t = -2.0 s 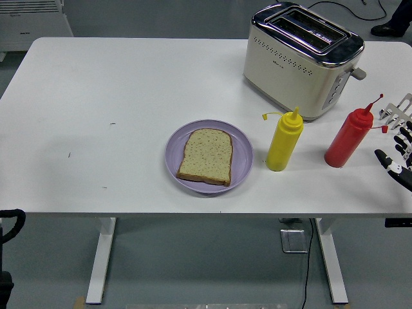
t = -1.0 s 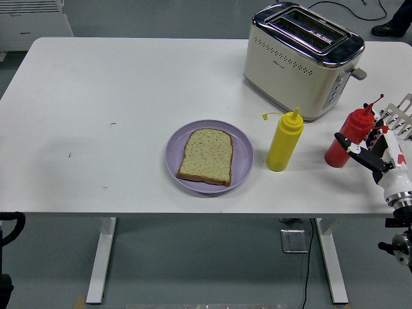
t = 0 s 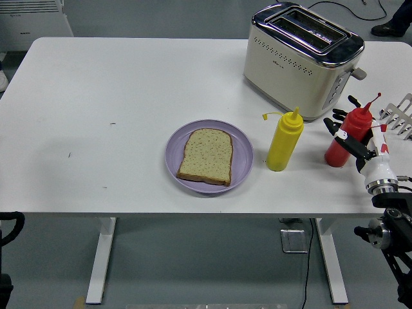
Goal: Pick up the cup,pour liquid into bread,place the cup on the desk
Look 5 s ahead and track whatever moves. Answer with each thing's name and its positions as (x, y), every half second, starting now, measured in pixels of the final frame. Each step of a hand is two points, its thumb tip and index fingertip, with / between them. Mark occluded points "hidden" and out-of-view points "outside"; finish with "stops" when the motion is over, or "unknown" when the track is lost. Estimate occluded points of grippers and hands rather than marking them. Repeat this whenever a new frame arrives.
red squeeze bottle: (349, 136) (348, 135) (350, 133) (363, 128) (378, 109) (381, 66) (331, 36) (305, 26) (293, 25) (289, 30) (277, 42)
right robot hand: (325, 120)/(350, 97) (326, 115)/(343, 103) (330, 110)/(344, 109) (345, 101)/(359, 102) (361, 80)/(376, 83) (356, 44)/(374, 40) (299, 37)/(320, 14) (276, 45)/(278, 9) (268, 50)/(256, 12) (267, 54)/(252, 20) (256, 68)/(241, 36)

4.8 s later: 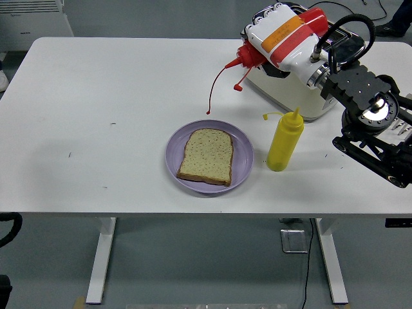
red squeeze bottle: (281, 39) (271, 47) (281, 35) (311, 21) (366, 20) (399, 44) (397, 81) (378, 113) (362, 127) (357, 131) (352, 133)
right robot hand: (260, 64)/(245, 32) (250, 73)/(234, 42) (254, 58)/(248, 20) (277, 30)/(283, 4) (341, 2)/(359, 0) (393, 12)/(410, 11) (384, 47)/(399, 48) (361, 85)/(375, 87) (346, 100)/(359, 102) (342, 104)/(355, 107) (338, 106)/(351, 109)

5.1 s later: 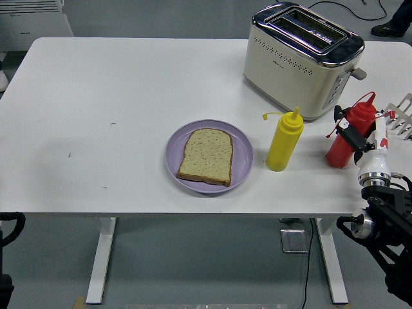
red squeeze bottle: (351, 134) (348, 135) (346, 137) (345, 139) (344, 140) stops
right robot hand: (337, 107)/(350, 109) (332, 109)/(345, 112) (328, 116)/(342, 117) (326, 122)/(345, 108) (323, 125)/(346, 102) (321, 127)/(349, 100) (320, 134)/(348, 105) (321, 137)/(349, 106) (332, 142)/(361, 110) (342, 152)/(372, 119) (364, 158)/(396, 130)

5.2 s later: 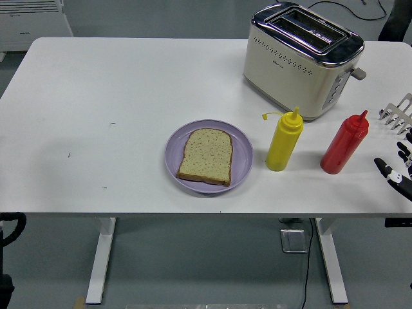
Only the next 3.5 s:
right robot hand: (376, 160)/(408, 135) (401, 148)/(411, 126) outside outside outside outside outside outside

